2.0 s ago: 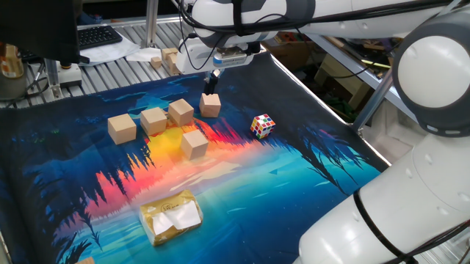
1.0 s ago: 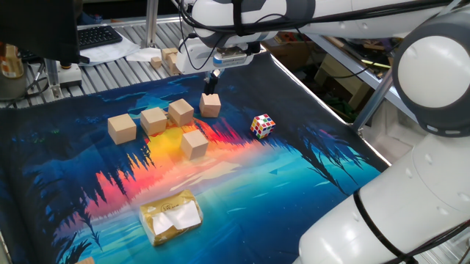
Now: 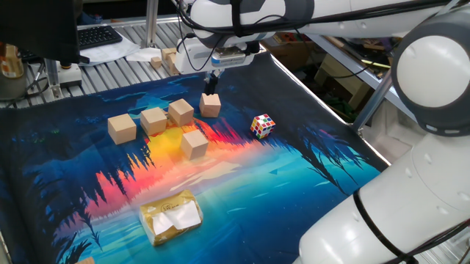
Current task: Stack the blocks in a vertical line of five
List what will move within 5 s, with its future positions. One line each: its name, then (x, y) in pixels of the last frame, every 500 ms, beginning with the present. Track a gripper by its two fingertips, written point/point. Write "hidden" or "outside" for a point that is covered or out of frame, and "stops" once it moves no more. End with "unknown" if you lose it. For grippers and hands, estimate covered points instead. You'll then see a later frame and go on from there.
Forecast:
gripper: (209, 94)/(209, 94) (208, 93)/(208, 93) (206, 86)/(206, 86) (208, 80)/(208, 80) (212, 72)/(212, 72) stops

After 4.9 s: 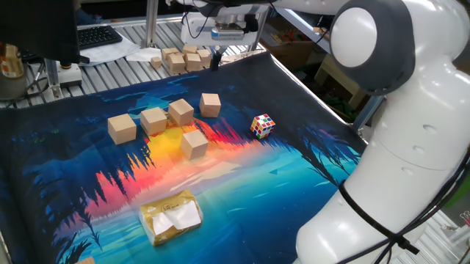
gripper: (213, 70)/(213, 70) (214, 71)/(214, 71) (214, 69)/(214, 69) (214, 70)/(214, 70) (214, 74)/(214, 74) (212, 81)/(212, 81) (209, 86)/(209, 86) stops

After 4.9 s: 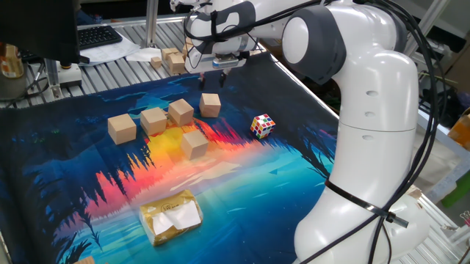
gripper: (210, 88)/(210, 88) (210, 88)/(210, 88) (220, 89)/(198, 92) (219, 97)/(196, 98) (223, 95)/(200, 97) (224, 99)/(202, 100) (223, 100)/(201, 101) (222, 102)/(200, 102) stops

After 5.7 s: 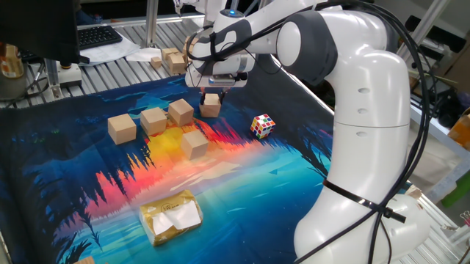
wooden cube block: (210, 105) (209, 101) (207, 98) (201, 100) (198, 108) (198, 117) (198, 120) (199, 125) (199, 128) (199, 131) (199, 131)
gripper: (221, 104)/(200, 104) (217, 102)/(203, 102) (214, 95)/(199, 96) (211, 97)/(195, 98) (206, 105)/(191, 108) (206, 113)/(191, 116) (207, 117)/(193, 121) (208, 121)/(193, 125) (208, 124)/(193, 128) (208, 127)/(193, 131) (208, 128)/(193, 132)

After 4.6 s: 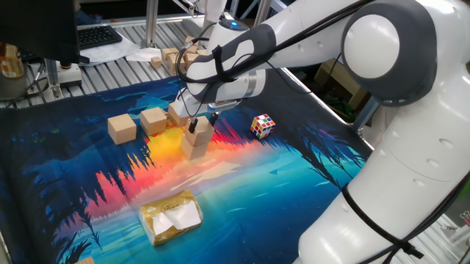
gripper: (208, 127)/(193, 131) (208, 128)/(193, 132) (208, 129)/(193, 133) (208, 128)/(192, 133) (208, 129)/(192, 132) (207, 129)/(192, 132) (207, 129)/(192, 132) (211, 129)/(188, 134) (213, 127)/(188, 133) (213, 125)/(187, 131) (210, 119)/(184, 125)

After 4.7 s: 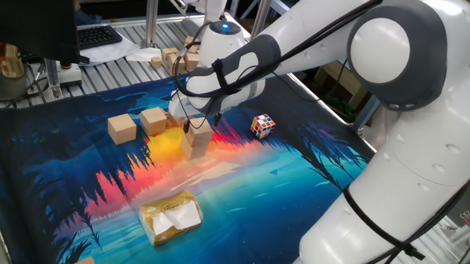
gripper: (213, 125)/(187, 131) (208, 115)/(182, 121) (205, 112)/(179, 117) (201, 104)/(175, 109) (194, 102)/(168, 106) (185, 100)/(158, 103) stops

